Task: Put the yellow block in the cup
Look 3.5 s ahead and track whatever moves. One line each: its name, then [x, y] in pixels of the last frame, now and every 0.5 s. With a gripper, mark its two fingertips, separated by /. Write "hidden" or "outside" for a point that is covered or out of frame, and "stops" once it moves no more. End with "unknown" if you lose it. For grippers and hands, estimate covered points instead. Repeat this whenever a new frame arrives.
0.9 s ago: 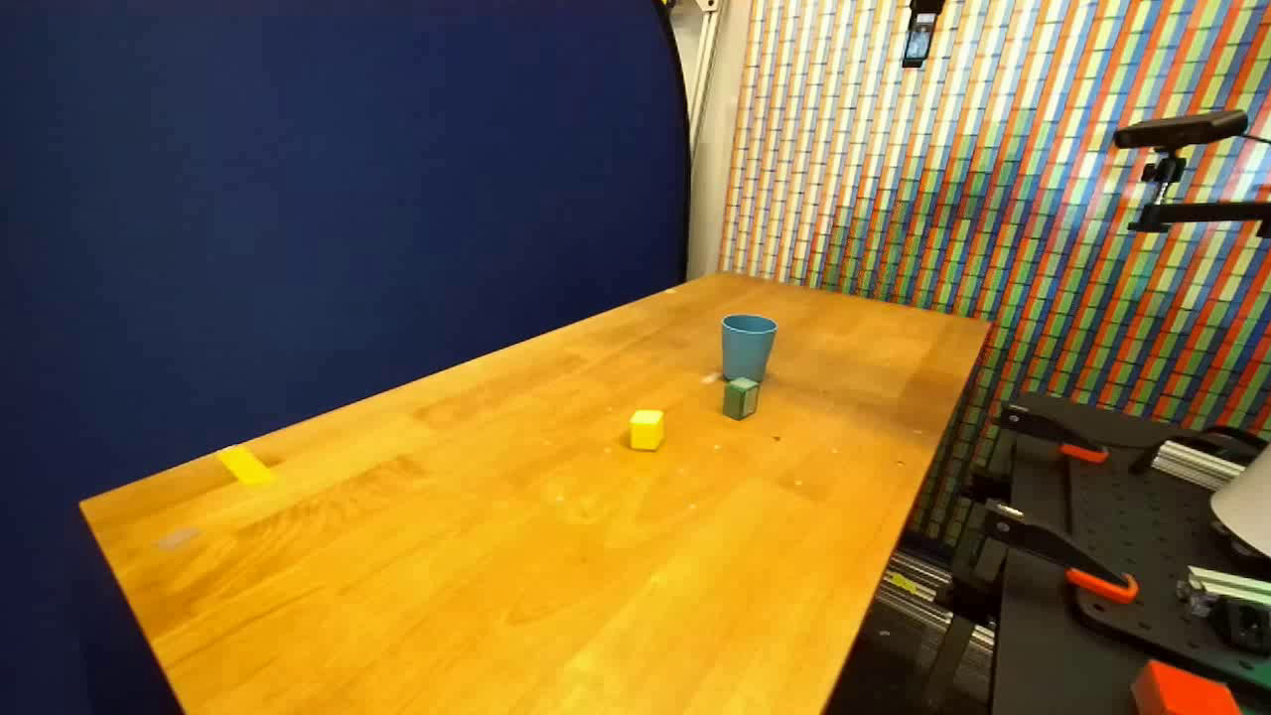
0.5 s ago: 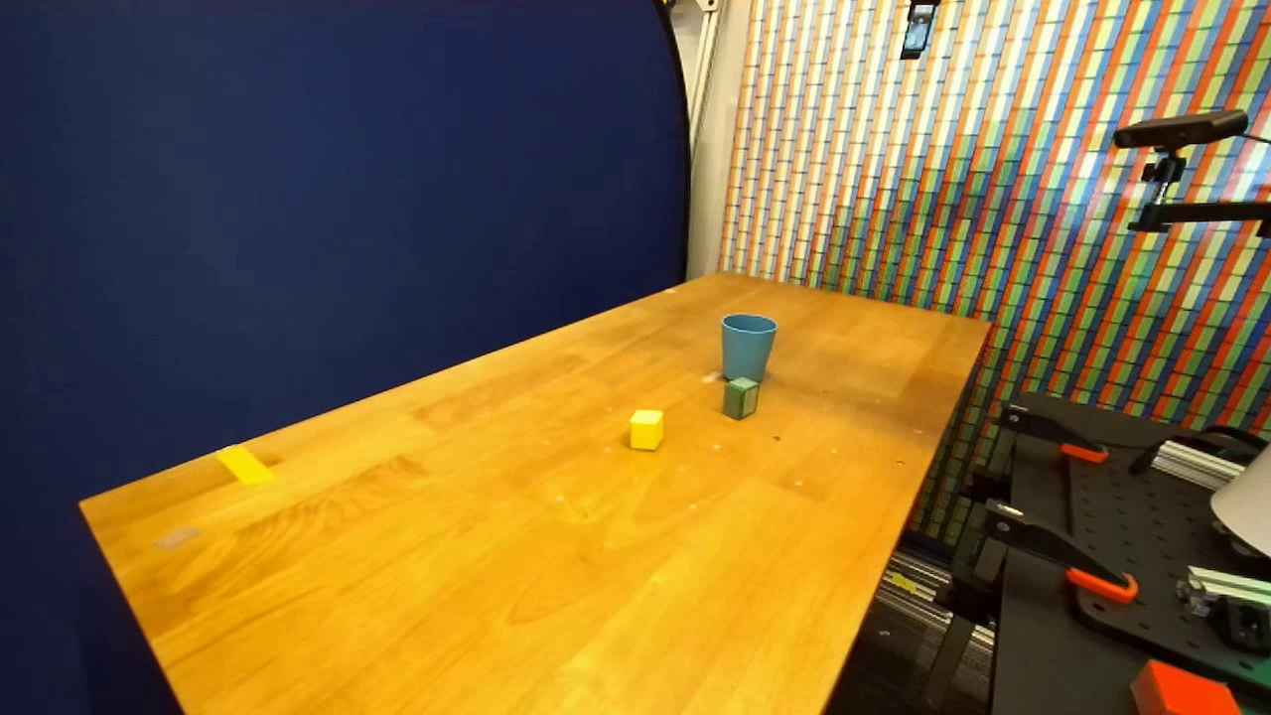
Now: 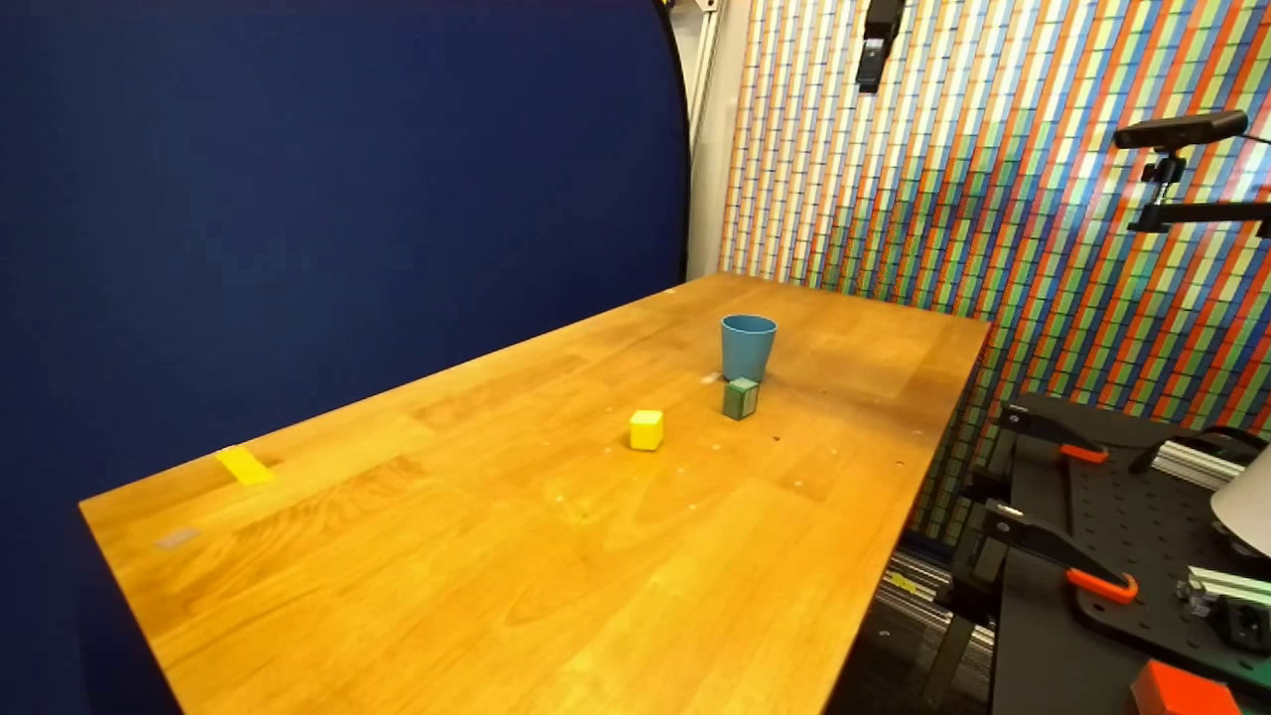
yellow block: [645, 429] [645, 429] [645, 429] [645, 428] [645, 428] [644, 415] [667, 305] [723, 286]
robot gripper: [868, 91]/[864, 89] [743, 205]/[741, 194] [676, 322]/[679, 302] [653, 386]/[653, 364] [655, 413]/[650, 396] [655, 423]/[645, 410] [672, 316]/[674, 306] [724, 297]/[734, 288]

